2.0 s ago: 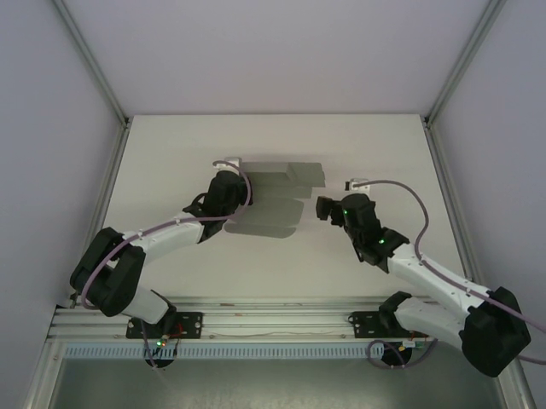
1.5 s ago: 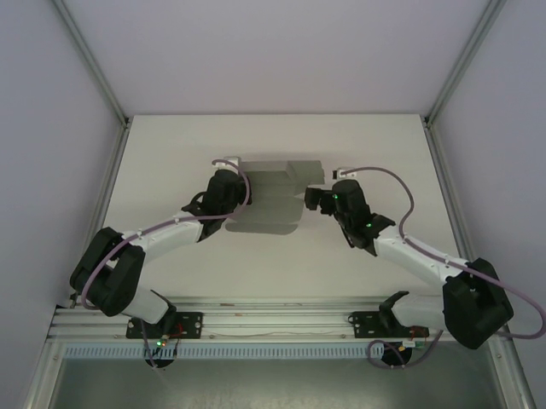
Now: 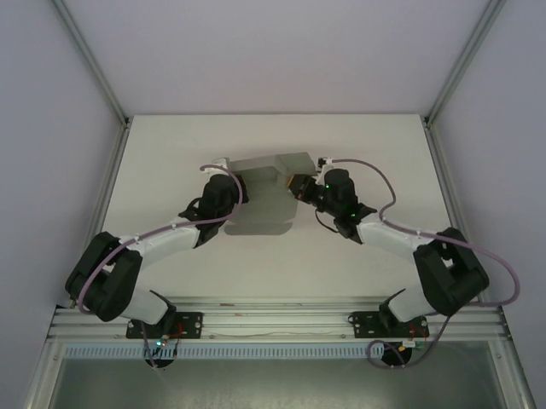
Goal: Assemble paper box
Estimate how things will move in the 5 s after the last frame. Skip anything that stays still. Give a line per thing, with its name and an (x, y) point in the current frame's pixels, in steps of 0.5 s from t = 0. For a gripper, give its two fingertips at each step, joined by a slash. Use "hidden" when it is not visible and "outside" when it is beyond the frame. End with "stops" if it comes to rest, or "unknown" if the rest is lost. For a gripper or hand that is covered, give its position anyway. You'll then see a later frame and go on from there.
grey paper box: (266, 193) (267, 199) (267, 203) (263, 204) (263, 201) (267, 195) (273, 186) (275, 191) stops
robot's left gripper: (240, 176)/(241, 176) (242, 179)/(243, 179) (246, 182)/(247, 182) (247, 182)/(248, 182) (247, 182)/(248, 182) (245, 182)/(246, 182) (251, 176)/(252, 176) (254, 179)/(255, 179) (257, 176)/(258, 176) (259, 176)/(260, 176) (261, 182)/(262, 182)
robot's right gripper: (285, 181)/(288, 181) (335, 179)/(361, 179) (317, 182)/(335, 175) (295, 203)/(303, 192) (281, 196)/(291, 183) (281, 181)/(286, 177) (293, 162)/(294, 162) (293, 167)/(302, 164) (297, 164)/(299, 164) (304, 164)/(306, 164) (298, 176)/(307, 173)

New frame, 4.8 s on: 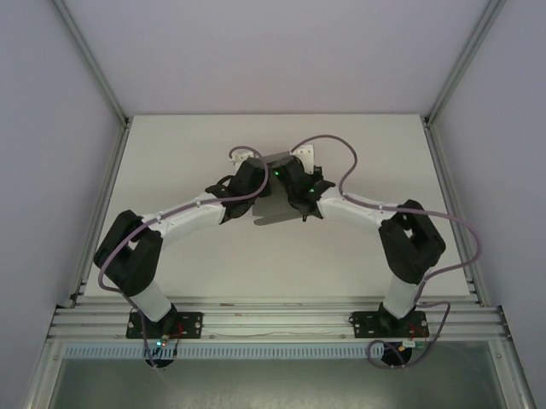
grey paper box: (279, 187) (277, 197) (274, 200) (272, 198) (273, 195) (274, 193) (280, 190) (285, 188) (286, 190) (281, 191) (280, 189)
robot's right gripper: (303, 167)/(304, 167) (282, 171)/(310, 158) (300, 184)/(330, 171) (312, 194)/(333, 184) (295, 186)/(307, 179) (287, 180)/(298, 174) (299, 171)/(300, 170) (304, 166)/(306, 166) (302, 171)/(307, 170) (286, 168)/(314, 155) (293, 183)/(312, 174)

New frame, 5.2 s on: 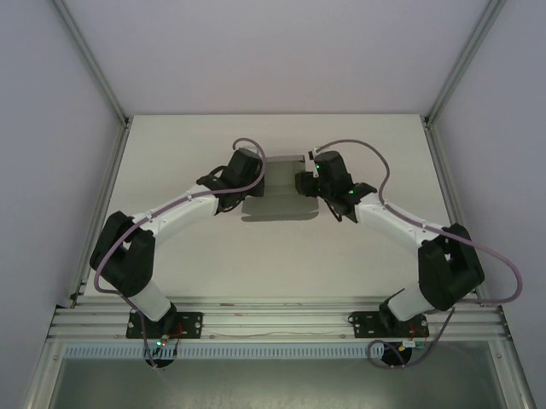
grey paper box: (281, 188) (286, 184) (293, 182) (293, 183) (294, 187) (295, 188) (295, 186) (290, 186) (275, 193) (274, 208) (273, 223)
robot's left gripper: (257, 176)/(258, 177) (259, 176)/(260, 176) (266, 173)/(267, 173) (270, 175)/(271, 175) (266, 176)/(268, 176) (267, 175)/(268, 175) (268, 172)/(269, 172) (265, 171)/(266, 171) (263, 171)/(264, 171) (276, 199)/(276, 200) (277, 209)/(277, 210)
robot's right gripper: (295, 179)/(309, 173) (300, 168)/(303, 167) (311, 165)/(313, 165) (310, 168)/(320, 166) (304, 171)/(312, 169) (308, 169)/(310, 168) (310, 168)/(312, 168) (292, 163)/(319, 153) (333, 164)/(366, 164) (348, 191)/(382, 192) (352, 193)/(386, 195)

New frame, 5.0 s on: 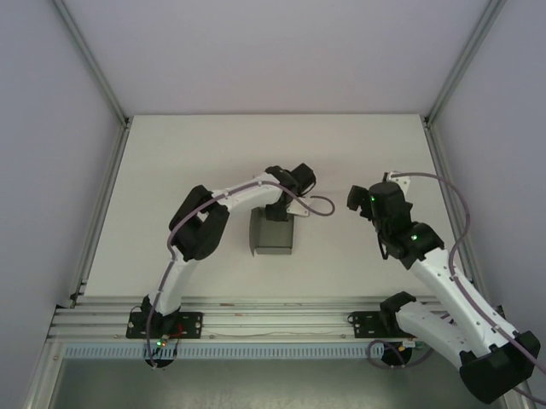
robot's left gripper: (278, 209)/(277, 210) (279, 203)/(279, 205) (282, 192)/(279, 217) (286, 177)/(285, 208) (284, 192)/(283, 207) (282, 205)/(282, 205) (283, 200)/(283, 201) (289, 199)/(289, 201) (297, 174)/(294, 203) (252, 124)/(277, 151) (181, 186)/(213, 184)
robot's right gripper: (352, 193)/(386, 195) (347, 196)/(380, 197) (346, 195)/(379, 195) (344, 195)/(377, 194) (340, 203)/(371, 202) (337, 205)/(369, 203) (337, 203)/(368, 201) (337, 202)/(368, 201) (339, 200)/(371, 199) (326, 200)/(354, 191) (272, 206)/(282, 191)

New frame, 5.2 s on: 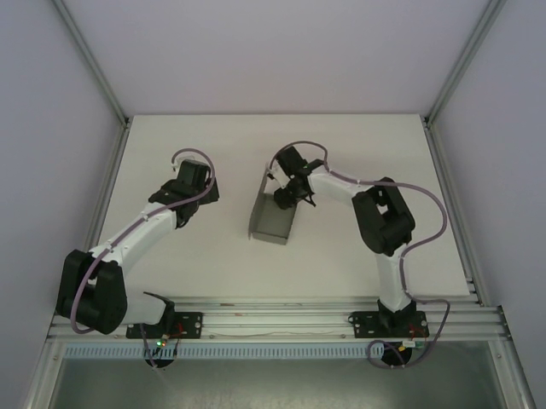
grey paper box: (274, 214) (279, 193) (279, 195) (279, 195) (278, 192) (279, 185) (278, 181) (276, 184) (274, 187) (273, 190) (273, 194)
robot's left gripper: (178, 187)/(210, 184) (178, 185)/(209, 181) (210, 180)/(237, 189) (245, 161)/(260, 182) (253, 174)/(255, 177) (257, 170)/(257, 170) (259, 159)/(260, 159) (263, 166)/(263, 166) (259, 180)/(265, 180) (240, 185)/(268, 185) (223, 167)/(251, 162)
robot's right gripper: (276, 203)/(281, 197) (295, 209)/(298, 207) (286, 202)/(315, 193) (293, 183)/(311, 159) (300, 181)/(302, 177) (300, 174)/(301, 174) (293, 167)/(293, 167) (293, 172)/(294, 172) (292, 180)/(293, 180) (290, 188)/(291, 188) (291, 192)/(291, 192)

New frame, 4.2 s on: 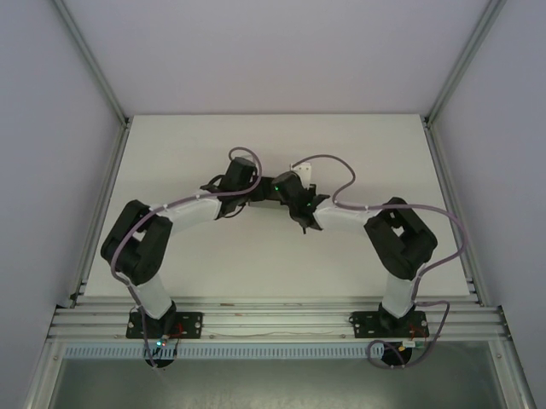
grey paper box: (273, 188) (273, 192) (273, 195) (273, 198) (274, 198) (275, 199) (276, 200) (275, 198) (275, 196) (291, 184) (301, 178)
robot's left gripper: (254, 184)/(269, 184) (233, 181)/(262, 180) (236, 177)/(261, 172) (251, 191)/(265, 187) (253, 192)/(266, 188) (254, 194)/(265, 191) (256, 191)/(259, 190) (255, 191)/(257, 190) (252, 192)/(259, 189) (253, 156)/(273, 173) (270, 173)/(277, 208)
robot's right gripper: (290, 186)/(291, 186) (291, 189)/(291, 189) (291, 193)/(292, 192) (289, 205)/(294, 203) (292, 223)/(309, 215) (296, 198)/(325, 193) (287, 193)/(311, 195) (276, 197)/(293, 202) (277, 193)/(283, 196) (293, 182)/(299, 188) (305, 175)/(310, 184)

